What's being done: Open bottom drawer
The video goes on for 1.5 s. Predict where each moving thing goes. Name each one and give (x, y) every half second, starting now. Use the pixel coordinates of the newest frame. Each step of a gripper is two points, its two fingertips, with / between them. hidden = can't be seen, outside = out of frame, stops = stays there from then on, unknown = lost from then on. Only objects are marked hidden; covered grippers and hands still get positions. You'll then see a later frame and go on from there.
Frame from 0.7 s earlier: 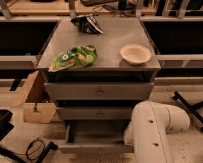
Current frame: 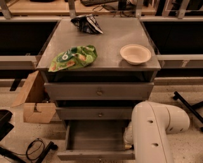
robot gripper: (127, 151)/(131, 151) (130, 149)/(134, 149) (138, 142)/(143, 142) (146, 137)/(151, 137)

